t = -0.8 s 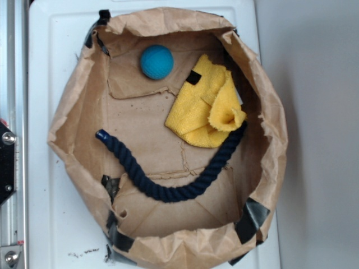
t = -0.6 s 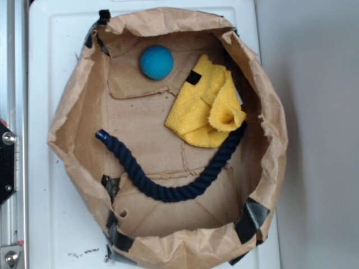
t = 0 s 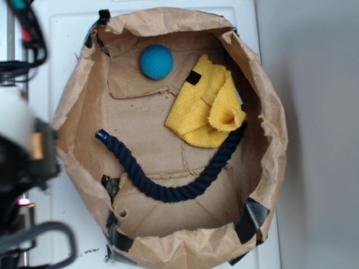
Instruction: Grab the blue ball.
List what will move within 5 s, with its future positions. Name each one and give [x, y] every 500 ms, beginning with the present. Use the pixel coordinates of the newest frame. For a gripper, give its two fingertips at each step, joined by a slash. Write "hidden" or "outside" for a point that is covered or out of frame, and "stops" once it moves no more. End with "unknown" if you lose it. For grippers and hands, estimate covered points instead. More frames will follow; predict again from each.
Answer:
black robot gripper: [17, 177]/[17, 132] [90, 142]/[97, 98] [121, 98]/[132, 53] [135, 93]/[148, 49] [137, 92]/[151, 48] [134, 87]/[147, 44] [131, 82]/[143, 40] [130, 78]/[141, 36] [140, 73]/[149, 34] [148, 73]/[156, 35] [157, 76]/[164, 39]

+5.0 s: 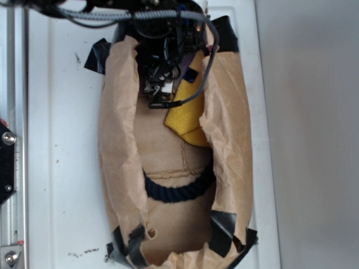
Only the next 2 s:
blue ball: hidden hidden [154, 63] [134, 50] [122, 43]
black robot gripper: [157, 76]/[164, 39] [157, 78]/[163, 44] [154, 78]/[163, 47] [139, 68]/[142, 32] [130, 62]/[129, 24]

